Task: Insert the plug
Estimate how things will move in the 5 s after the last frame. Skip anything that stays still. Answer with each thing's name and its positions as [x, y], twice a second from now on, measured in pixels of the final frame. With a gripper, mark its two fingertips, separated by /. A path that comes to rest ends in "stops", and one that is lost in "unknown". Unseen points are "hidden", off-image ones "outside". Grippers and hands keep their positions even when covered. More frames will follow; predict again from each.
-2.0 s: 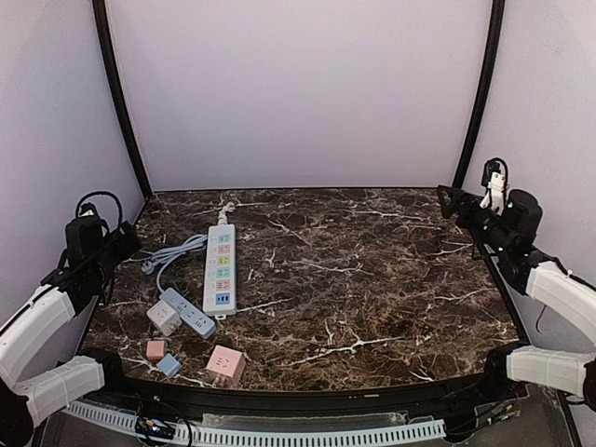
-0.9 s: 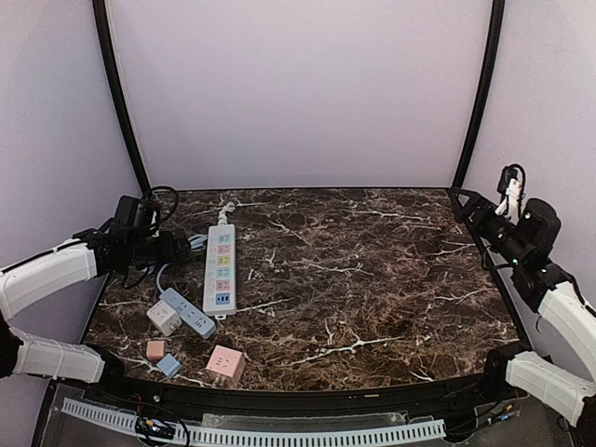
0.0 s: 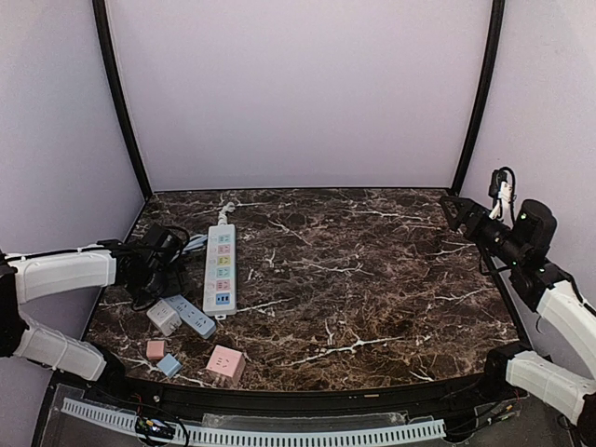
light blue power strip: [187, 312] [188, 313] [187, 316] [174, 296] [182, 246] [253, 193] [284, 252] [301, 288] [307, 307] [309, 316] [309, 316]
white cube socket adapter: [164, 318] [164, 318] [165, 325] [145, 338] stops
small pink charger plug: [155, 349] [155, 349] [155, 349] [137, 367] stops
left gripper: [168, 296]/[185, 285] [160, 304]/[181, 294] [161, 305]/[181, 296] [159, 275]/[179, 269] [177, 221]/[194, 214] [269, 166]/[280, 150] [303, 235]/[317, 220] [326, 278]/[340, 264] [335, 307]/[348, 291] [334, 318]/[351, 301] [305, 324]/[326, 300]
right gripper: [441, 198]/[452, 228] [441, 198]/[452, 228] [441, 198]/[452, 228] [441, 198]/[452, 228] [441, 199]/[452, 228] [446, 200]/[455, 229] [458, 196]/[466, 226] [463, 195]/[469, 225] [459, 197]/[465, 228] stops

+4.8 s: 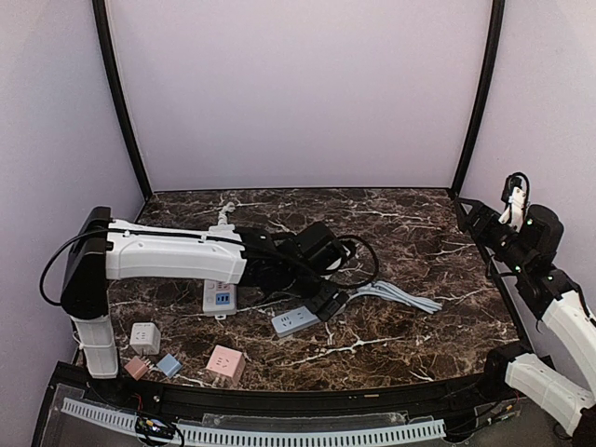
pink cube socket adapter: [226, 364] [226, 364] [226, 364] [226, 364] hidden hidden [227, 362] [233, 346] [258, 319] [284, 293] [293, 296]
left gripper: [325, 320]/[346, 298] [271, 333]/[292, 306] [242, 350]/[264, 324] [223, 370]/[243, 348] [226, 380]/[247, 359] [225, 381]/[245, 361] [223, 378]/[242, 358] [228, 364]/[245, 340] [254, 338]/[262, 305] [280, 314]/[280, 271] [285, 318]/[287, 279]
right gripper: [457, 198]/[463, 229] [453, 200]/[458, 228] [450, 202]/[456, 230] [450, 203]/[456, 230] [451, 203]/[456, 230] [452, 203]/[456, 230] [451, 204]/[456, 230] [450, 205]/[455, 231] [444, 204]/[450, 230] [437, 204]/[445, 229] [419, 209]/[430, 231]

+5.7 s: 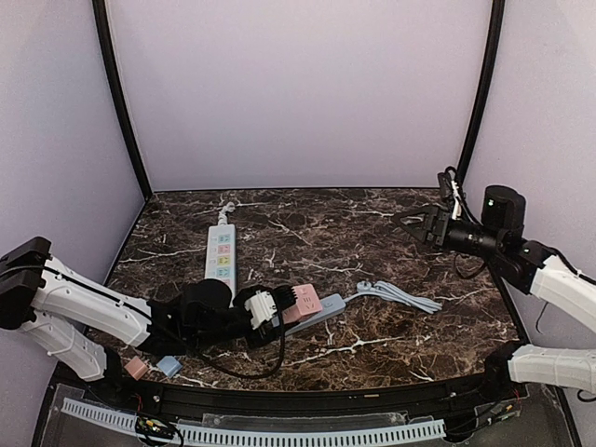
pink cube socket adapter: [302, 304] [307, 310] [308, 312] [309, 313] [310, 315] [310, 316] [310, 317] [310, 316] [314, 307] [317, 297] [319, 296]
left gripper: [289, 325]/[296, 294] [291, 330]/[299, 298] [292, 332]/[300, 298] [292, 333]/[302, 298] [294, 335]/[303, 299] [295, 336]/[304, 300] [291, 342]/[303, 296] [285, 349]/[301, 292] [257, 327]/[269, 278] [228, 304]/[237, 264] [213, 296]/[221, 260]
right gripper: [392, 218]/[407, 233] [342, 268]/[359, 280] [310, 296]/[333, 309] [301, 302]/[327, 316] [300, 307]/[325, 319] [300, 311]/[323, 322] [300, 312]/[322, 323] [300, 312]/[322, 322] [305, 305]/[325, 315] [310, 297]/[327, 309] [310, 296]/[329, 305]

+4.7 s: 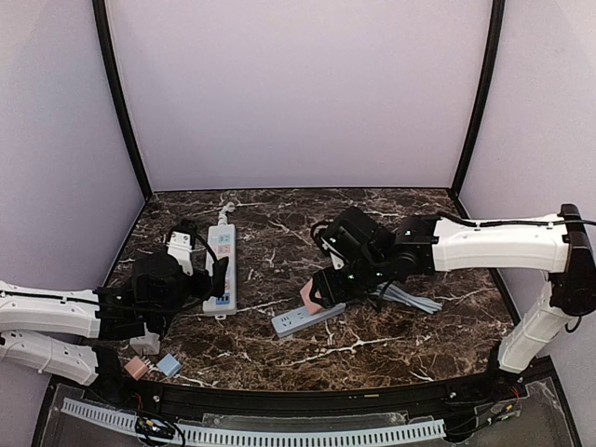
left gripper: [219, 296]/[226, 260] [212, 297]/[219, 260] [207, 298]/[215, 262] stops
right gripper: [311, 294]/[328, 306] [310, 297]/[330, 304] [309, 301]/[333, 302] [308, 304]/[335, 300] stops

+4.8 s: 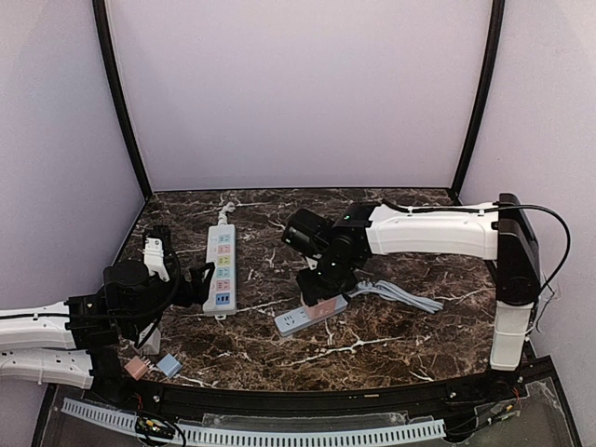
light blue power strip: [312, 315] [310, 314] [310, 314] [316, 308] [322, 302] [322, 302] [331, 300] stops
pink cube socket adapter: [319, 301] [318, 304] [318, 303] [324, 298] [331, 292] [330, 292] [337, 289] stops
left gripper: [204, 300]/[213, 264] [204, 300]/[213, 264] [204, 300]/[213, 264] [204, 300]/[213, 264] [204, 300]/[213, 264] [204, 300]/[213, 264] [204, 300]/[213, 265] [206, 301]/[214, 267] [198, 293]/[202, 261] [189, 295]/[190, 264] [180, 316]/[183, 284]
right gripper: [306, 302]/[335, 294] [304, 305]/[334, 297] [304, 305]/[335, 297] [311, 299]/[341, 292] [318, 293]/[347, 287] [318, 293]/[348, 286] [327, 285]/[360, 276] [329, 257]/[351, 258] [329, 244]/[341, 258] [329, 240]/[338, 263] [331, 245]/[344, 269]

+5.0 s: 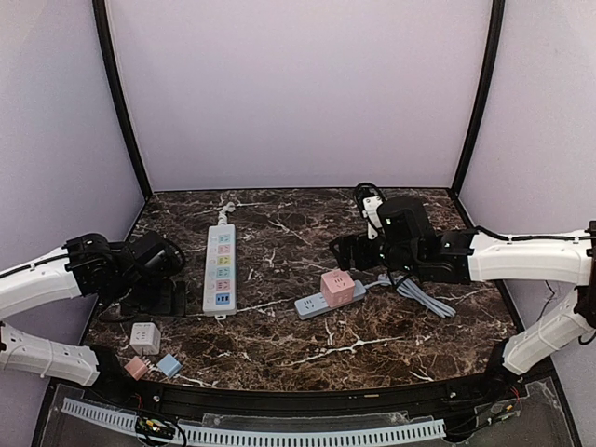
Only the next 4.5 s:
white cube socket adapter: [145, 338] [145, 338] [145, 338] [152, 338] [168, 334] [170, 334] [175, 330] [192, 316] [237, 303] [273, 292]
left gripper: [180, 316]/[183, 284] [136, 331]/[167, 328] [128, 340]/[167, 335] [135, 340]/[172, 335] [152, 336]/[180, 332] [154, 338]/[181, 334] [162, 336]/[185, 329] [187, 327]/[200, 313] [231, 321]/[243, 299] [269, 308]/[271, 281]
right gripper: [331, 245]/[344, 269] [330, 246]/[344, 272] [330, 248]/[345, 274] [330, 249]/[346, 275] [330, 249]/[346, 275] [330, 249]/[346, 275] [330, 249]/[346, 275] [329, 249]/[346, 275] [327, 250]/[352, 277] [321, 256]/[356, 280]

